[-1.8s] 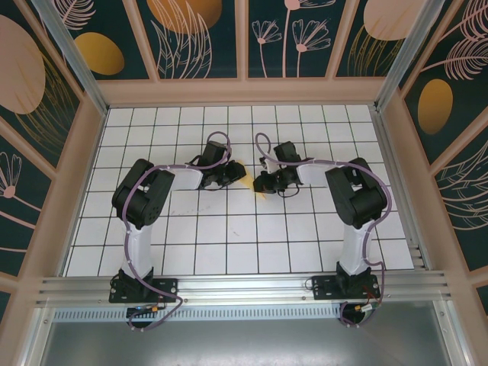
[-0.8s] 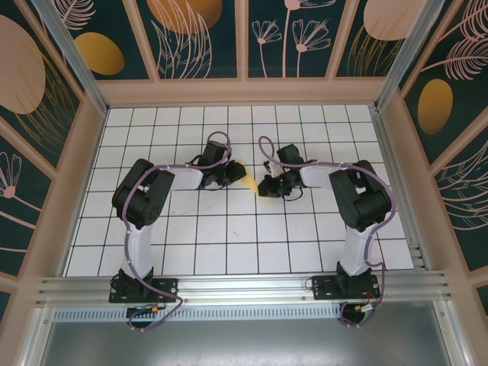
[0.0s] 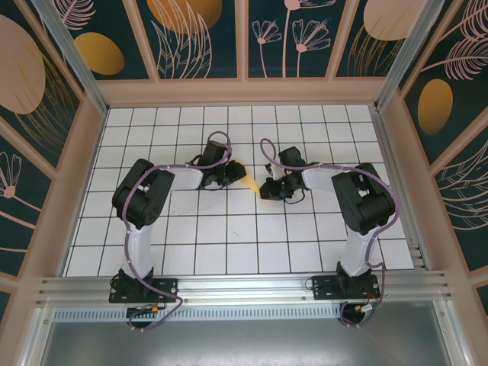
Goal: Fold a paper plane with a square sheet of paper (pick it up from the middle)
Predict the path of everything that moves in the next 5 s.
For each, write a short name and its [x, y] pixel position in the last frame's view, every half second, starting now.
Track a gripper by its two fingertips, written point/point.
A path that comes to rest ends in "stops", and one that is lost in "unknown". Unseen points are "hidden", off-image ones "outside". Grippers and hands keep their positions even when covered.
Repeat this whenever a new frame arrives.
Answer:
robot's left gripper: [240, 175]/[244, 173] [240, 175]/[244, 173] [240, 175]/[244, 173] [241, 175]/[245, 173] [247, 181]/[251, 180] [247, 181]/[251, 179] [243, 179]/[247, 176] [228, 170]/[233, 167] [218, 165]/[223, 163] [225, 161]/[230, 159] [244, 177]/[247, 176]
robot's right gripper: [261, 197]/[262, 197] [259, 191]/[259, 191] [254, 190]/[254, 190] stops

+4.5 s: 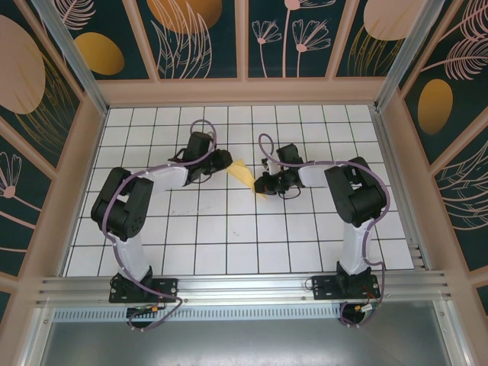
robot's left gripper: [225, 161]/[230, 159] [244, 177]/[247, 176] [242, 174]/[246, 172] [239, 173]/[244, 171] [230, 169]/[235, 167] [225, 167]/[228, 166] [225, 167]/[228, 166] [225, 167]/[228, 166] [225, 167]/[228, 166] [221, 160]/[230, 156] [227, 160]/[245, 157]
robot's right gripper: [255, 191]/[255, 191] [255, 191]/[255, 191] [255, 191]/[255, 191] [254, 191]/[255, 191] [254, 191]/[255, 191] [246, 182]/[246, 182] [242, 181]/[242, 181] [244, 184]/[245, 184] [257, 195]/[258, 195] [266, 173]/[276, 174] [279, 170]/[295, 171]

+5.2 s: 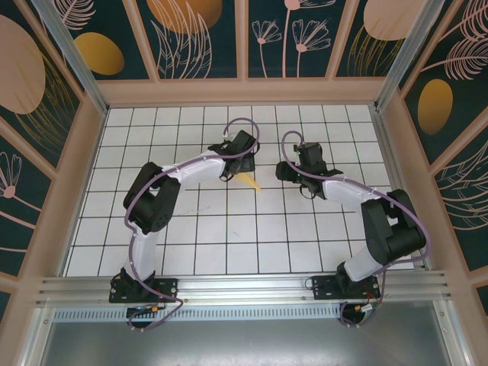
yellow folded paper: [239, 173] [239, 174] [239, 175] [252, 164] [260, 171] [263, 175] stops
robot's left gripper: [225, 163]/[245, 162] [221, 172]/[238, 171] [230, 173]/[233, 172] [245, 158]/[245, 158] [259, 162]/[259, 162] [254, 171]/[254, 171] [251, 173]/[251, 173] [250, 175]/[250, 175] [250, 176]/[250, 176] [249, 176]/[249, 176] [238, 169]/[245, 165]
robot's right gripper: [281, 169]/[297, 170] [282, 168]/[298, 170] [282, 168]/[298, 170] [288, 163]/[304, 166] [281, 163]/[294, 168] [267, 178]/[278, 182] [260, 177]/[269, 181] [257, 179]/[268, 182] [254, 182]/[266, 185] [259, 183]/[264, 184] [263, 181]/[264, 181]

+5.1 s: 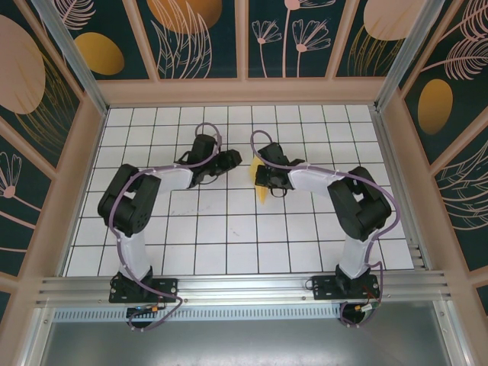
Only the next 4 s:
yellow folded paper: [260, 175] [258, 168] [255, 161] [257, 153] stops
robot's left gripper: [231, 164]/[239, 159] [206, 165]/[221, 158] [191, 166]/[213, 156] [178, 171]/[200, 159] [179, 171]/[201, 160] [177, 167]/[199, 155] [147, 154]/[171, 142] [116, 174]/[142, 162] [127, 171]/[154, 166]
robot's right gripper: [263, 179]/[263, 179] [258, 181]/[261, 182] [258, 170]/[258, 170] [259, 159]/[260, 159] [257, 156]/[260, 156] [251, 137]/[266, 137] [309, 124]/[335, 133] [347, 162]/[372, 175] [334, 163]/[360, 169]

